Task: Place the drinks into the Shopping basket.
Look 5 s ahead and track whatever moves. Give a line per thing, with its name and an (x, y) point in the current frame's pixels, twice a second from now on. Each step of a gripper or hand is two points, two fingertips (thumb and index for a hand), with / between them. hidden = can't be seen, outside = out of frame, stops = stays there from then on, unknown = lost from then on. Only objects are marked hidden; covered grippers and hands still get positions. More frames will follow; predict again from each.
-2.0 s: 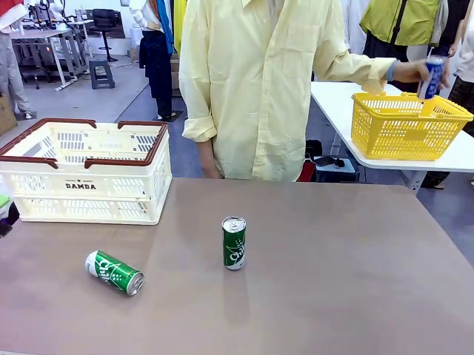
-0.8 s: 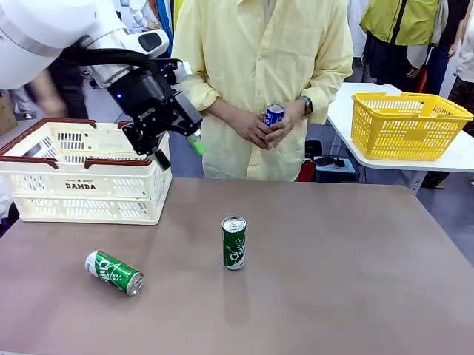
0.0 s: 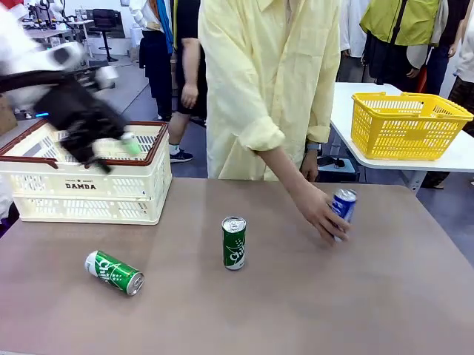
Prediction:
green soda can: (234, 243) (234, 243) (234, 243) (234, 243) (234, 243) (234, 243) (234, 243) (234, 243) (230, 233) (164, 142) (103, 106)
blue Pocari Sweat can: (341, 214) (364, 231) stops
hand on the left: (335, 201)/(350, 226) (356, 221)/(373, 247) (274, 200)/(278, 218) (207, 182)/(202, 195) (202, 180)/(197, 193) (197, 178)/(192, 191) outside outside outside (226, 183)/(220, 195) (225, 182)/(220, 195)
hand on the right: (302, 176)/(308, 183) (306, 175)/(310, 183) (294, 179)/(298, 189) (284, 182)/(288, 194) (281, 181)/(285, 192) (278, 180)/(282, 191) (281, 180)/(284, 192) (290, 181)/(294, 193) stops
robot's left gripper: (138, 154)/(114, 171) (12, 171)/(11, 202) (98, 156)/(86, 185) (216, 167)/(181, 179) (245, 197)/(206, 202) (254, 224)/(215, 224) (254, 233)/(216, 232) (252, 239)/(224, 238) (246, 237)/(223, 235) (194, 136)/(170, 139) (92, 78)/(68, 83)

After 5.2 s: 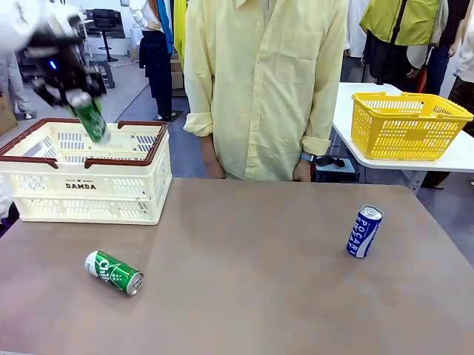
green soda can: (90, 118) (113, 173) (113, 177) stops
hand on the left: (225, 181)/(220, 195) (229, 180)/(224, 193) (233, 177)/(227, 189) (215, 184)/(209, 197) (219, 184)/(213, 197) (224, 184)/(218, 197) (230, 184)/(224, 197) (239, 184)/(234, 197) (239, 182)/(234, 195) (229, 183)/(224, 196) (223, 183)/(217, 196)
hand on the right: (293, 180)/(297, 191) (289, 180)/(293, 192) (287, 178)/(291, 186) (298, 181)/(303, 192) (298, 181)/(302, 193) (298, 182)/(302, 194) (305, 182)/(309, 194) (314, 184)/(317, 196) (317, 185)/(320, 197) (311, 186)/(314, 197) (298, 184)/(301, 196)
robot's left gripper: (98, 107)/(75, 112) (119, 166)/(99, 170) (119, 170)/(99, 174) (121, 153)/(90, 160) (121, 98)/(84, 118) (77, 153)/(62, 186) (36, 165)/(50, 206) (31, 161)/(41, 201) stops

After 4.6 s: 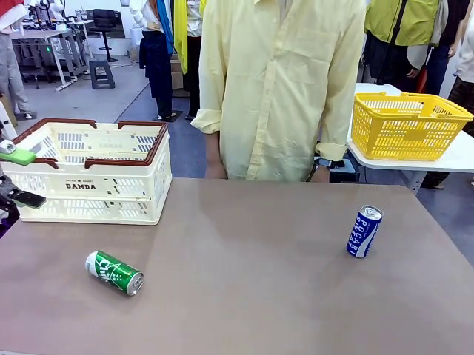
hand on the left: (227, 183)/(221, 196) (221, 183)/(216, 196) (220, 183)/(214, 196) stops
hand on the right: (310, 186)/(313, 197) (295, 183)/(298, 195) (295, 183)/(299, 195) outside outside outside outside outside outside outside outside
robot's left gripper: (31, 162)/(41, 202) (31, 162)/(41, 202) (40, 167)/(46, 204) (46, 258)/(21, 268) (70, 334)/(45, 321) (65, 325)/(42, 313) (115, 278)/(73, 275) (123, 252)/(75, 247) (123, 262)/(78, 253) (123, 258)/(79, 248) (117, 230)/(104, 203)

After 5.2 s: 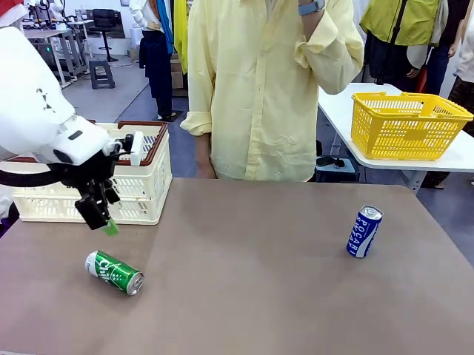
green soda can: (115, 273) (115, 273) (115, 273) (115, 273) (115, 273) (115, 273) (115, 273) (115, 273) (115, 273) (92, 257) (31, 180)
hand on the right: outside outside outside (277, 28)/(270, 35) (301, 154)/(303, 164) (303, 181)/(307, 192) (300, 183)/(304, 195) stops
robot's left gripper: (114, 231)/(115, 202) (83, 253)/(120, 225) (82, 253)/(119, 225) (105, 255)/(139, 229) (94, 280)/(133, 261) (92, 288)/(131, 269) (94, 289)/(129, 267) (101, 286)/(125, 269) (102, 284)/(122, 270) (88, 281)/(110, 265) (15, 192)/(36, 177)

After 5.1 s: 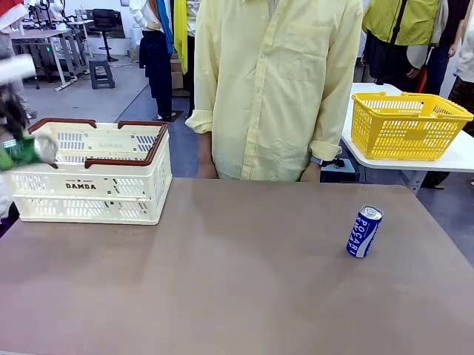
green soda can: (18, 153) (44, 85) (43, 91) (72, 116) (72, 146) (73, 164) (76, 179) (83, 203) (92, 204) stops
hand on the left: (218, 181)/(213, 195) (218, 181)/(212, 195) (216, 180)/(210, 194) (255, 166)/(249, 174) (267, 164)/(261, 171) (272, 161)/(267, 169) (272, 159)/(267, 167) (273, 158)/(267, 166) (274, 159)/(269, 167) (270, 161)/(265, 170) (253, 170)/(248, 180)
hand on the right: (299, 183)/(303, 195) (299, 183)/(303, 195) (298, 182)/(301, 194) (267, 156)/(264, 166) (234, 135)/(232, 144) (221, 127)/(219, 135) (221, 127)/(218, 135) (222, 129)/(220, 138) (225, 134)/(223, 141) (232, 140)/(232, 148) (257, 157)/(258, 166)
robot's left gripper: (10, 167)/(30, 153) (48, 91)/(52, 88) (45, 97)/(52, 93) (80, 116)/(69, 117) (83, 150)/(67, 150) (81, 170)/(64, 169) (84, 169)/(60, 168) (67, 138)/(33, 139) (4, 106)/outside outside outside

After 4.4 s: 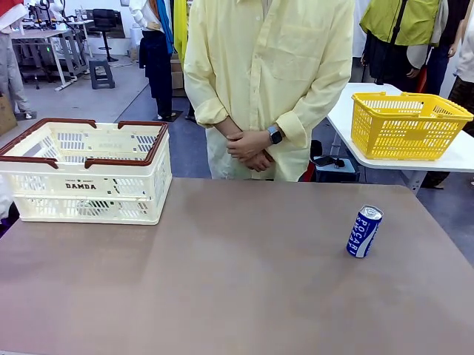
hand on the left: (273, 160)/(268, 168) (257, 168)/(251, 178) (240, 177)/(234, 188) (231, 181)/(225, 194) (235, 180)/(229, 193) (234, 178)/(228, 191) (223, 177)/(218, 191) (217, 178)/(212, 191) (213, 179)/(208, 192) stops
hand on the right: (227, 137)/(227, 145) (252, 154)/(253, 163) (276, 170)/(280, 180) (295, 180)/(299, 190) (304, 180)/(308, 190) (308, 180)/(313, 190) (297, 179)/(301, 189) (291, 180)/(296, 189) (287, 180)/(292, 191) stops
robot's right gripper: outside outside outside outside (434, 221)/(400, 202) (411, 224)/(377, 208) (400, 228)/(361, 217) (389, 226)/(352, 214) (384, 233)/(347, 222) (385, 234)/(351, 226) (380, 237)/(357, 232)

